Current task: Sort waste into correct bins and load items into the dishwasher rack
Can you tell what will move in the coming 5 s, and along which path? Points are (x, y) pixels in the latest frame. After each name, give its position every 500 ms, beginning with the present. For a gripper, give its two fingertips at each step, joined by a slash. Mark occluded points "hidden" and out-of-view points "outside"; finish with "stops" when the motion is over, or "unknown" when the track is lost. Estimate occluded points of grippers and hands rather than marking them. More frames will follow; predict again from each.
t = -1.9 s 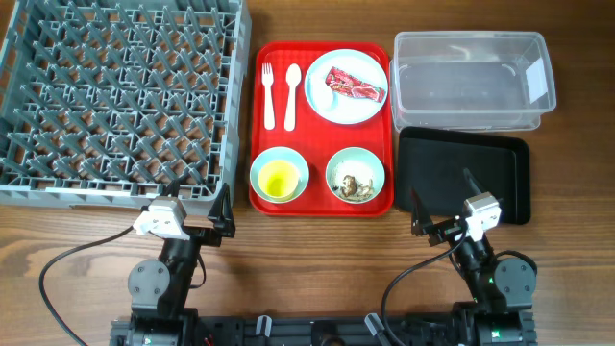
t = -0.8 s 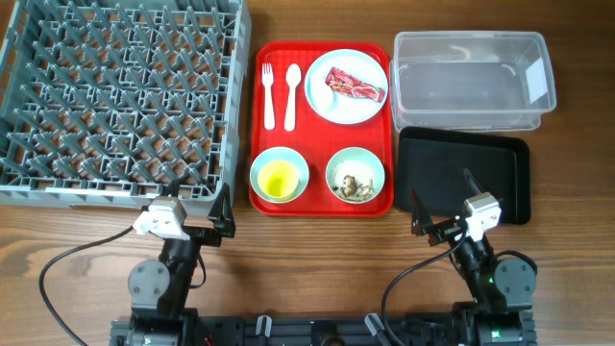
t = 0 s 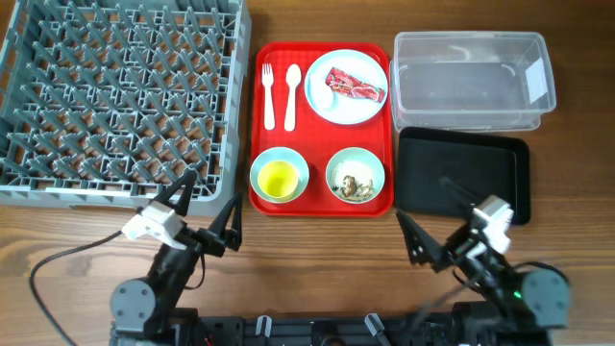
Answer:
green bowl: (355, 175) (355, 175) (355, 175) (355, 175) (355, 175) (360, 177) (377, 168) (416, 165) (437, 164) (445, 155) (451, 151)
rice and food scraps: (354, 184) (354, 184) (354, 184) (354, 184) (354, 184) (359, 185) (377, 177) (421, 174) hidden (455, 187) (455, 191)
robot's left gripper: (193, 172)/(238, 190) (181, 156)/(230, 154) (182, 153)/(233, 148) stops
robot's right gripper: (401, 211)/(443, 179) (415, 171)/(462, 152) (388, 163)/(425, 156) (329, 177)/(350, 173) (325, 175)/(343, 174) (333, 183)/(334, 183) (342, 172)/(342, 172) (391, 141)/(392, 141) (427, 162)/(428, 162) (433, 148)/(433, 148) (442, 145)/(442, 145)

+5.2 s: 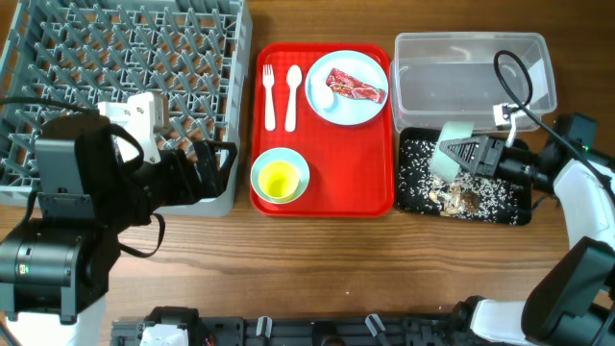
green bowl: (451, 151) (449, 148) (449, 145) (428, 152) (396, 162) (354, 175) (350, 179) (345, 183) stops
rice and food scraps: (455, 194) (455, 191) (455, 187) (455, 184) stops
red wrapper: (355, 86) (355, 86) (355, 86) (355, 86) (355, 86) (355, 86) (355, 86) (355, 86) (353, 86) (364, 65) (393, 58)
robot's right gripper: (441, 147)/(441, 147) (441, 140)/(441, 140) (441, 142)/(441, 142) (439, 146)/(439, 146) (387, 167)/(387, 167) (329, 176)/(336, 174) (319, 131)/(354, 121) (341, 79)/(365, 71) (339, 92)/(363, 76) (358, 82)/(358, 82) (409, 46)/(411, 46)

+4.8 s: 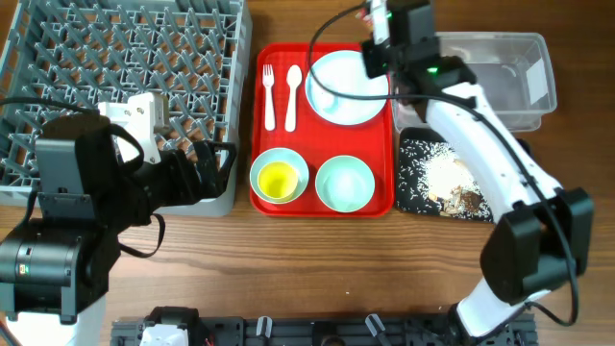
red wrapper: (377, 37) (417, 91) hidden (412, 87) (412, 87) (412, 87) (412, 87) hidden hidden (412, 87) (412, 87)
crumpled white tissue: (322, 91) (322, 91) (322, 91) hidden hidden hidden hidden hidden hidden (439, 96) (439, 96)
yellow cup: (278, 180) (278, 180) (278, 180) (278, 180) (278, 180) (278, 180) (278, 180) (278, 180) (278, 180) (278, 180) (292, 158)
robot's right gripper: (381, 36)/(381, 36) (391, 64)/(423, 59) (307, 67)/(334, 53) (320, 98)/(338, 90) (318, 101)/(328, 97) (340, 74)/(341, 73) (407, 78)/(441, 80) (356, 99)/(387, 93) (316, 152)/(341, 147) (288, 180)/(304, 178) (304, 172)/(304, 172)

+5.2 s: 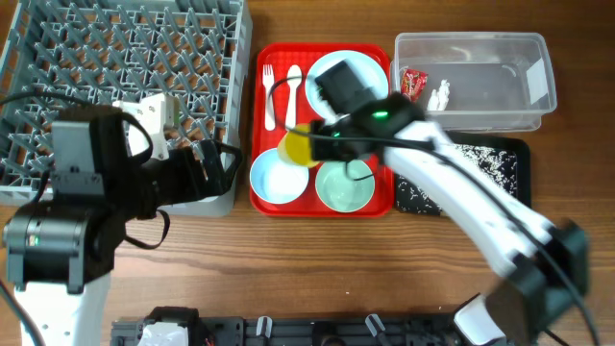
yellow cup: (300, 146) (295, 146) (274, 158) (266, 164) (267, 179) (267, 183) (247, 157) (226, 132) (191, 142) (194, 163) (196, 163)
robot's left gripper: (190, 164)/(240, 155) (240, 137)/(263, 136) (249, 136)/(245, 139) (272, 153)/(265, 160) (267, 172)/(261, 212) (267, 174)/(261, 204) (267, 173)/(262, 196) (232, 137)/(254, 142) (171, 148)/(197, 137) (173, 169)/(206, 154) (170, 163)/(206, 145)
robot's right gripper: (319, 147)/(319, 147) (319, 137)/(320, 137) (291, 147)/(291, 147) (286, 142)/(286, 142) (281, 161)/(281, 160) (281, 164)/(281, 164) (284, 185)/(278, 132) (331, 132)/(350, 103) (342, 146)/(369, 126) stops

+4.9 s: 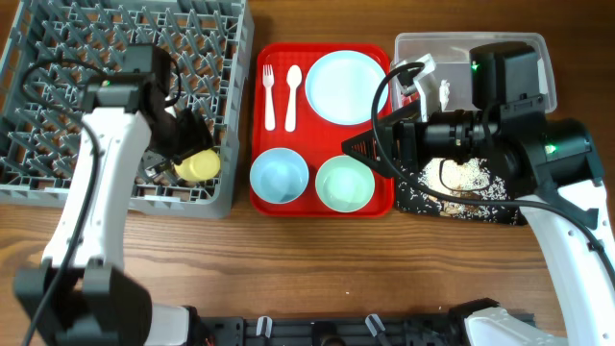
robot's left gripper: (172, 165)/(207, 148) (182, 169)/(214, 157) (174, 166)/(216, 153) (138, 190)/(198, 172) (138, 190)/(197, 171) (138, 190)/(197, 171) (138, 190)/(197, 171) (138, 189)/(197, 171) (138, 189)/(197, 171) (138, 189)/(197, 171) (164, 175)/(219, 162)
robot's right gripper: (344, 147)/(373, 126) (345, 147)/(375, 127) (350, 147)/(386, 133) (328, 163)/(368, 154) (323, 155)/(372, 160) (362, 133)/(414, 132) (459, 137)/(526, 128) (427, 180)/(481, 169) (421, 184)/(472, 173) stops

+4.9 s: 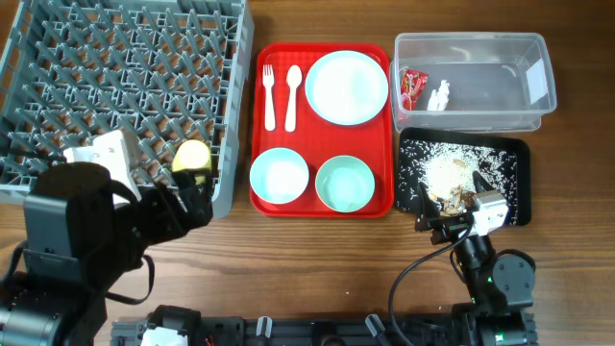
white plastic spoon: (291, 97) (291, 97) (291, 97) (291, 97) (294, 98) (293, 95) (247, 87) (218, 91) (215, 104) stops
robot's left gripper: (152, 190)/(209, 174) (246, 117)/(292, 110) (277, 92)/(314, 92) (287, 102)/(306, 103) (289, 96)/(305, 97) (294, 96)/(294, 96) (257, 80)/(257, 80) (201, 78)/(224, 78) (239, 74)/(265, 76) (275, 96)/(289, 97) (266, 102)/(280, 101)

